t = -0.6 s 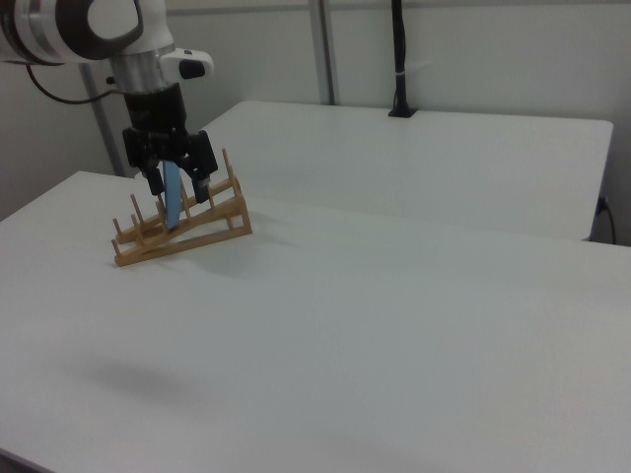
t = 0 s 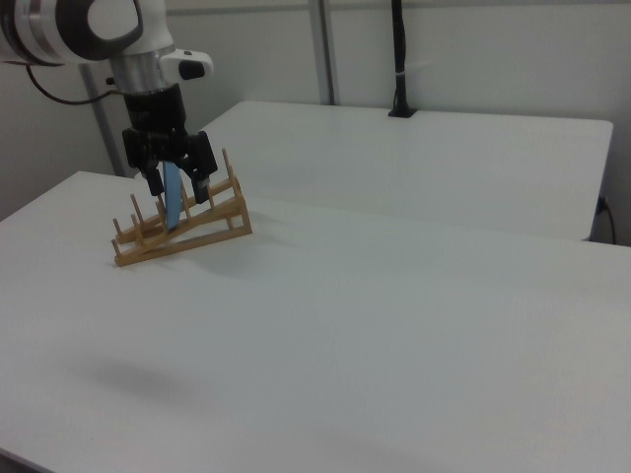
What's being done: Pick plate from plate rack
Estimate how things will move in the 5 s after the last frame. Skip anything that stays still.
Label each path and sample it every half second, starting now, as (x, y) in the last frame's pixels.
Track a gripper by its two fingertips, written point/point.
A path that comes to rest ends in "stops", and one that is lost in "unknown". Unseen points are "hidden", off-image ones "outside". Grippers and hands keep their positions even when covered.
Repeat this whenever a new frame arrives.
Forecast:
blue plate: (173, 185) (173, 185) (173, 185) (173, 185) (173, 185) (172, 184) (172, 182) (173, 182) (174, 182) (172, 159) (170, 140)
gripper: (202, 202)/(161, 195) (199, 160)/(157, 158) (172, 143)/(140, 150) (174, 166)/(154, 171) (180, 181)/(165, 184) (177, 181)/(168, 183) (170, 177)/(168, 177) (173, 172)/(164, 174) (173, 174)/(172, 174) (173, 160)/(172, 161) (178, 122)/(177, 122)

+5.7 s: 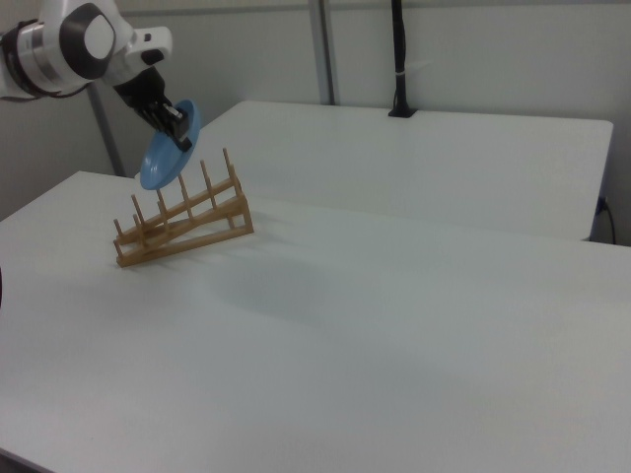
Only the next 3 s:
blue plate: (171, 145) (154, 226) (138, 306) (144, 328) (154, 336) stops
gripper: (187, 150)/(186, 150) (182, 212)/(179, 212) (190, 290)/(188, 290) (212, 324)/(210, 324) (234, 297)/(195, 297) (233, 211)/(192, 208) unknown

